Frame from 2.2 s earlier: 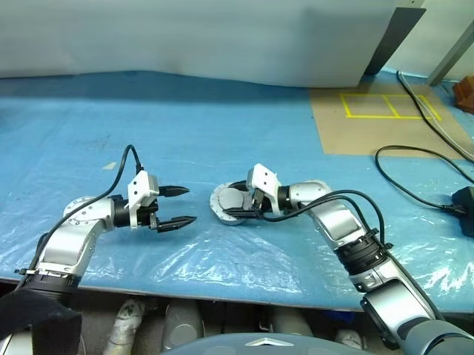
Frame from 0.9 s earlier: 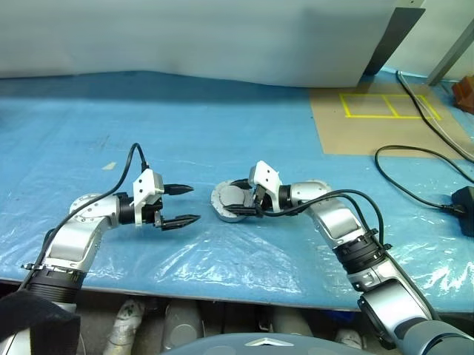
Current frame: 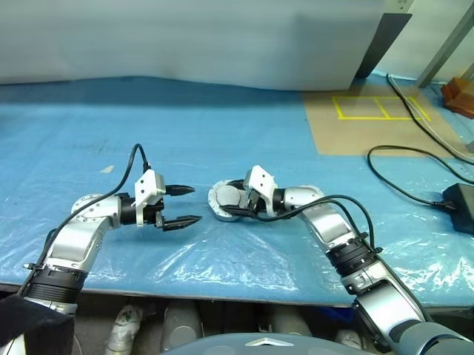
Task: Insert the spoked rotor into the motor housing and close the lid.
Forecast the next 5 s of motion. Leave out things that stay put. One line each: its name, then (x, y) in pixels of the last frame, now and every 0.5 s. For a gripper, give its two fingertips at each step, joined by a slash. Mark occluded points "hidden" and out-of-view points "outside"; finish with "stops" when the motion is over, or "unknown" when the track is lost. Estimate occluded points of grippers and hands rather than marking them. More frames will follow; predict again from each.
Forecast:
gray round lid: (228, 198) (231, 200) (233, 201) (235, 202) (236, 203) (237, 202) (237, 202) (234, 198) (230, 192) (226, 186) (225, 171)
gray round motor housing: (228, 202) (231, 204) (233, 206) (235, 206) (236, 207) (237, 207) (237, 206) (234, 202) (230, 196) (226, 189) (225, 175)
left gripper: (196, 190)/(202, 217) (198, 185)/(205, 212) (213, 192)/(216, 201) (219, 197)/(220, 202) (223, 200)/(224, 202) (223, 200)/(224, 202) (223, 200)/(224, 201) (217, 197)/(217, 199) (207, 194)/(208, 197) (198, 192)/(199, 194) (209, 185)/(213, 182)
right gripper: (225, 183)/(219, 207) (229, 186)/(223, 209) (230, 186)/(224, 211) (235, 184)/(226, 211) (238, 186)/(230, 212) (241, 198)/(234, 212) (243, 210)/(238, 211) (243, 208)/(238, 206) (243, 203)/(238, 200) (243, 197)/(238, 193) (242, 186)/(238, 180)

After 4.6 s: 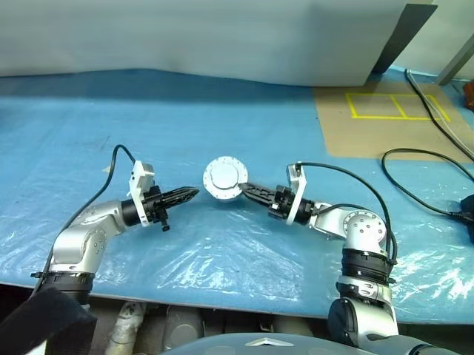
gray round lid: (225, 177) (225, 170) (225, 163) (224, 162) (224, 162) (222, 161) (193, 151) (140, 153) (140, 156) (140, 155) (135, 158)
gray round motor housing: (225, 180) (225, 173) (226, 166) (224, 164) (224, 164) (223, 164) (193, 154) (141, 156) (141, 160) (141, 160) (136, 162)
left gripper: (197, 190)/(199, 191) (212, 183)/(216, 180) (228, 177)/(233, 169) (234, 171)/(240, 160) (228, 163)/(234, 152) (225, 161)/(230, 153) (195, 150)/(199, 142) (139, 152)/(145, 144) (128, 151)/(134, 142) (126, 145)/(133, 141) (218, 161)/(232, 182)
right gripper: (241, 190)/(238, 185) (242, 185)/(238, 179) (243, 180)/(239, 174) (243, 178)/(238, 172) (242, 176)/(237, 170) (243, 175)/(239, 167) (240, 174)/(237, 166) (239, 174)/(235, 168) (239, 175)/(235, 171) (249, 174)/(242, 172) (288, 166)/(271, 173)

